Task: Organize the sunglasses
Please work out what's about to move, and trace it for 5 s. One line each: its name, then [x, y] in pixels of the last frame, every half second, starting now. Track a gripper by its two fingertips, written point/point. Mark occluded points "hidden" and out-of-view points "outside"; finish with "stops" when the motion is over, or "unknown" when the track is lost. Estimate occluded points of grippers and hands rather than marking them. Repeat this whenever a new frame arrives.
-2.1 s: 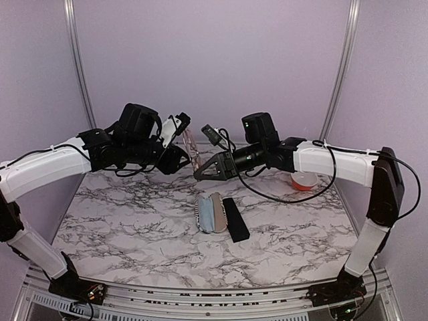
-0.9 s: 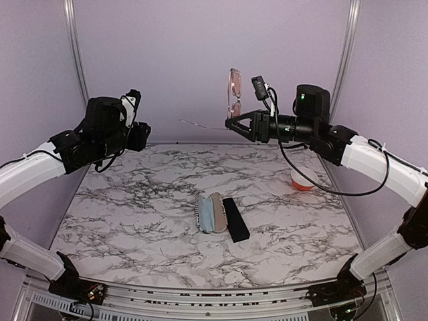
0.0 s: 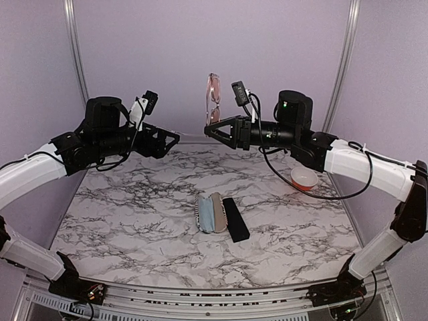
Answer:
pink sunglasses: [213, 100] [211, 98] [203, 110] [193, 125] [183, 140] [179, 142] [180, 144] [201, 144] [209, 169] [205, 197] [204, 204]
robot's left gripper: [157, 130]/[178, 138] [159, 131]/[176, 137] [157, 132]/[177, 139] [155, 132]/[178, 141] [155, 131]/[177, 139] [154, 130]/[177, 139] [150, 129]/[175, 138] [140, 125]/[167, 132] [142, 126]/[169, 132] [148, 144]/[173, 146] [152, 170]/[175, 172]
robot's right gripper: [205, 131]/[209, 128] [203, 130]/[206, 128] [197, 141]/[199, 139] [190, 155]/[192, 152] [183, 169]/[186, 167] [178, 173]/[181, 170] [179, 173]/[183, 170] [199, 169]/[205, 166] [208, 192]/[217, 192] [204, 218]/[214, 218] [205, 223]/[215, 224]

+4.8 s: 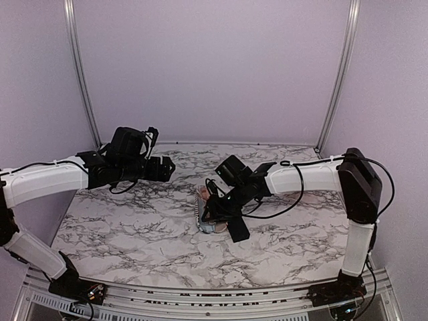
pink sunglasses: [205, 202] [204, 208] [202, 213] [201, 215] stops
robot's left gripper: [151, 165]/[174, 167] [157, 183]/[178, 184] [160, 191]/[180, 192] [163, 191]/[182, 192] [165, 192]/[183, 193] [169, 196]/[182, 196] [173, 206]/[184, 206] [177, 207]/[187, 208] [179, 208]/[189, 209] [181, 209]/[190, 209] [183, 212]/[191, 212]
robot's right gripper: [203, 220]/[214, 221] [202, 225]/[213, 226] [197, 227]/[208, 229] [194, 224]/[208, 226] [195, 221]/[209, 222] [203, 210]/[217, 210] [220, 209]/[231, 208] [223, 209]/[228, 208] [224, 214]/[226, 213] [223, 215]/[224, 215] [221, 217]/[222, 217]

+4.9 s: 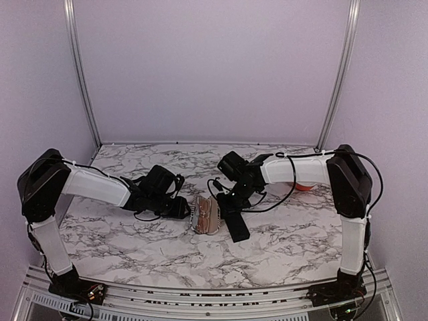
flag-patterned glasses case: [206, 215] [205, 215] [199, 215] [197, 216] [197, 217] [197, 218] [196, 219] [197, 219] [204, 219] [211, 220] [213, 221]
robot's left gripper: [182, 212]/[191, 213] [183, 212]/[191, 213] [180, 215]/[188, 215] [180, 215]/[188, 215] [180, 215]/[188, 215] [186, 212]/[193, 212] [186, 212]/[193, 212] [185, 211]/[193, 211] [180, 209]/[192, 210] [171, 193]/[186, 193] [142, 178]/[164, 179]
robot's right gripper: [221, 217]/[222, 217] [219, 215]/[219, 215] [212, 216]/[212, 216] [211, 218]/[211, 218] [210, 218]/[210, 218] [206, 218]/[206, 218] [206, 219]/[206, 219] [204, 219]/[205, 219] [198, 205]/[199, 205] [196, 174]/[197, 174] [224, 158]/[227, 157]

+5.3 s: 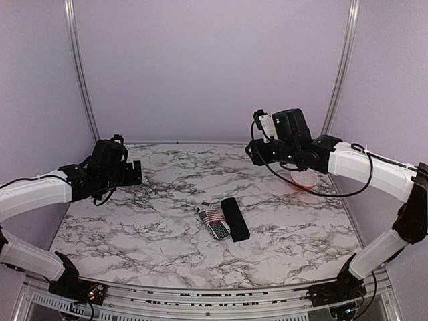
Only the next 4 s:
robot's left gripper: [114, 170]/[140, 169] [80, 179]/[106, 173] [77, 189]/[102, 186] [77, 179]/[100, 176] stops
robot's right gripper: [247, 150]/[259, 147] [285, 154]/[300, 153] [287, 161]/[301, 160] [286, 169]/[301, 167] [294, 175]/[310, 171] [307, 181]/[322, 179] [311, 178]/[334, 177] [311, 177]/[335, 176] unknown

